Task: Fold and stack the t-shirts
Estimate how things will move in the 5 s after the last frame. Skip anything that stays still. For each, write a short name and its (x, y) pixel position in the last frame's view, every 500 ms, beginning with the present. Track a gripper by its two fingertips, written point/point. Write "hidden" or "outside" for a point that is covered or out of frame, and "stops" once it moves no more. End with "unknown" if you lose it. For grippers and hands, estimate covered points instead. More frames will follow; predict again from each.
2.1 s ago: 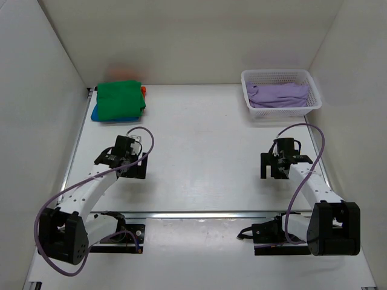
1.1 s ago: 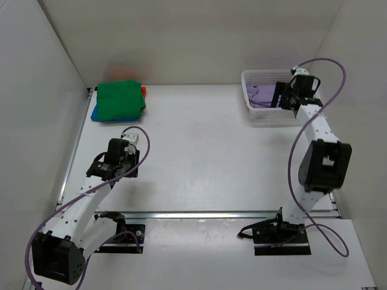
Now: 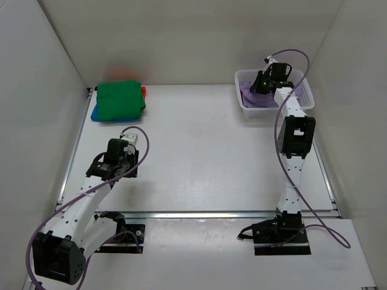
purple t-shirt: (271, 95) (270, 59) (242, 116) (221, 168) (215, 173) (215, 172) (216, 164) (230, 137) (236, 124) (213, 131) (186, 147)
robot's left gripper: (127, 170)/(136, 171) (129, 169)/(137, 170) (129, 168)/(134, 168) (127, 167)/(142, 169) (165, 167)/(177, 169) (194, 177)/(205, 178) (190, 158)/(191, 158) (163, 129)/(164, 129) (159, 124)/(160, 124) (142, 128)/(144, 128) (129, 139)/(130, 139)
robot's right gripper: (251, 88)/(251, 88) (296, 25)/(296, 25) (245, 73)/(245, 73) (215, 124)/(224, 122) (223, 154)/(231, 151) (224, 161)/(230, 160) (239, 138)/(239, 138) (297, 93)/(297, 93) (331, 52)/(331, 52) (240, 34)/(240, 34) (216, 106)/(221, 104)

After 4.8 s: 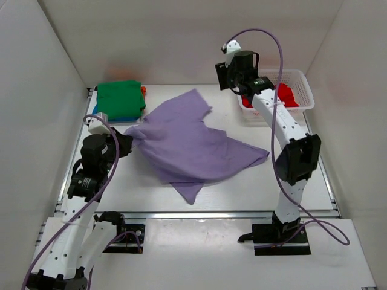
purple t-shirt: (188, 147) (182, 146) (181, 146) (181, 146) (181, 146) (184, 143) (193, 132) (179, 137) (173, 101) (180, 109) (191, 135)
robot's left gripper: (129, 138)/(131, 137) (132, 146)/(133, 145) (134, 150)/(136, 150) (134, 149)/(135, 149) (135, 149)/(136, 149) (131, 136)/(133, 136) (104, 99)/(106, 99) (106, 85)/(108, 85) (121, 63)/(123, 63) (97, 66)/(99, 66) (142, 158)/(144, 158)
robot's right gripper: (220, 80)/(229, 76) (196, 193)/(201, 187) (178, 205)/(186, 198) (197, 187)/(197, 187) (183, 203)/(196, 195) (201, 171)/(201, 171) (285, 115)/(285, 115) (275, 97)/(275, 97) (248, 79)/(248, 79) (267, 74)/(267, 74) (253, 159)/(253, 159)

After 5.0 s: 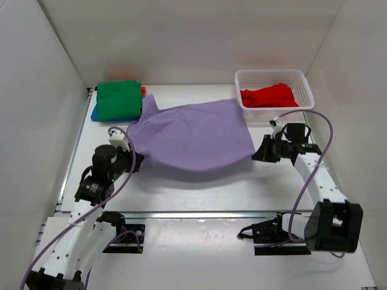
purple t-shirt: (191, 134) (191, 148) (190, 149) (190, 149) (190, 149) (190, 149) (192, 148) (195, 150) (196, 148) (186, 113) (175, 110)
robot's left gripper: (141, 156)/(142, 156) (152, 170)/(157, 171) (163, 182)/(168, 183) (167, 189)/(175, 189) (170, 194)/(179, 194) (175, 186)/(175, 186) (161, 148)/(161, 148) (124, 113)/(124, 113) (129, 85)/(129, 85) (105, 39)/(105, 39) (128, 113)/(128, 113)
robot's right gripper: (252, 157)/(252, 157) (256, 170)/(256, 170) (256, 168)/(256, 168) (254, 165)/(254, 165) (253, 164)/(253, 164) (252, 163)/(252, 163) (259, 145)/(259, 145) (279, 112)/(279, 112) (258, 96)/(258, 96) (272, 53)/(272, 53) (258, 118)/(258, 118)

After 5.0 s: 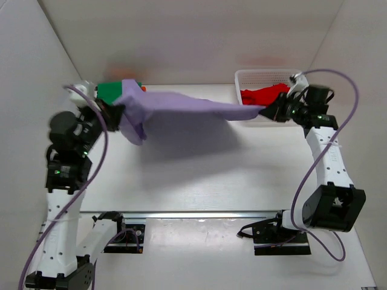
purple t-shirt: (175, 110) (179, 120) (182, 131) (185, 140) (184, 140) (184, 140) (184, 140) (185, 140) (188, 141) (190, 142) (195, 144)
robot's left gripper: (124, 106)/(124, 106) (148, 169)/(148, 169) (142, 174)/(142, 174) (138, 163)/(138, 163) (134, 152)/(134, 152) (123, 146)/(133, 142) (132, 159)/(144, 157) (122, 171)/(136, 168) (121, 172)/(136, 169) (130, 175)/(130, 175) (119, 171)/(119, 171)
robot's right gripper: (259, 112)/(259, 112) (254, 161)/(254, 161) (252, 182)/(252, 182) (254, 169)/(254, 169) (249, 158)/(249, 158) (251, 141)/(258, 141) (243, 159)/(250, 160) (247, 161)/(247, 161) (255, 159)/(255, 159) (259, 163)/(259, 163) (263, 170)/(263, 170)

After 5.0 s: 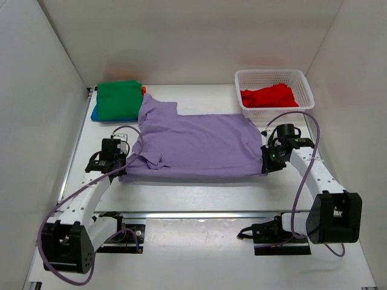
purple t-shirt: (195, 144) (196, 148) (197, 153) (194, 160) (194, 161) (194, 161) (194, 161) (194, 161) (194, 161) (195, 161) (196, 163)
robot's left gripper: (118, 170)/(118, 170) (117, 168)/(117, 168) (115, 165)/(115, 165) (106, 166)/(121, 168) (118, 143)/(133, 145) (142, 113)/(155, 117) (144, 115)/(157, 118) (143, 116)/(155, 119) (152, 118)/(153, 118) (152, 117)/(152, 117) (144, 120)/(144, 120)
robot's right gripper: (263, 171)/(263, 171) (262, 172)/(262, 172) (264, 180)/(264, 180) (262, 187)/(271, 188) (263, 164)/(272, 166) (258, 133)/(267, 134) (259, 134)/(267, 135) (259, 136)/(268, 138) (262, 134)/(265, 135) (264, 131)/(264, 131) (265, 131)/(265, 131)

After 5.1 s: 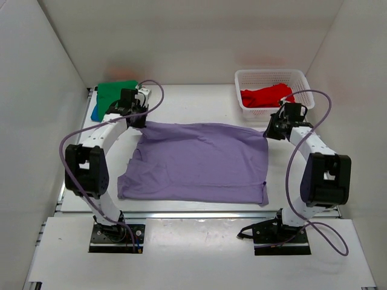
purple t-shirt: (197, 164) (195, 173) (194, 176) (193, 176) (193, 176) (196, 170) (201, 152) (195, 151) stops
robot's left gripper: (143, 124)/(143, 124) (136, 144)/(136, 144) (133, 155)/(133, 155) (123, 161)/(132, 161) (142, 162)/(148, 163) (157, 157)/(163, 158) (187, 115)/(192, 115) (189, 111)/(194, 110) (181, 111)/(187, 110) (177, 113)/(185, 113) (173, 127)/(181, 128)
robot's right gripper: (265, 134)/(265, 134) (267, 147)/(267, 147) (266, 161)/(266, 161) (267, 163)/(273, 166) (253, 163)/(253, 163) (251, 169)/(251, 169) (220, 185)/(220, 185) (206, 188)/(206, 188) (208, 171)/(209, 172) (197, 180)/(200, 180) (198, 186)/(201, 185)

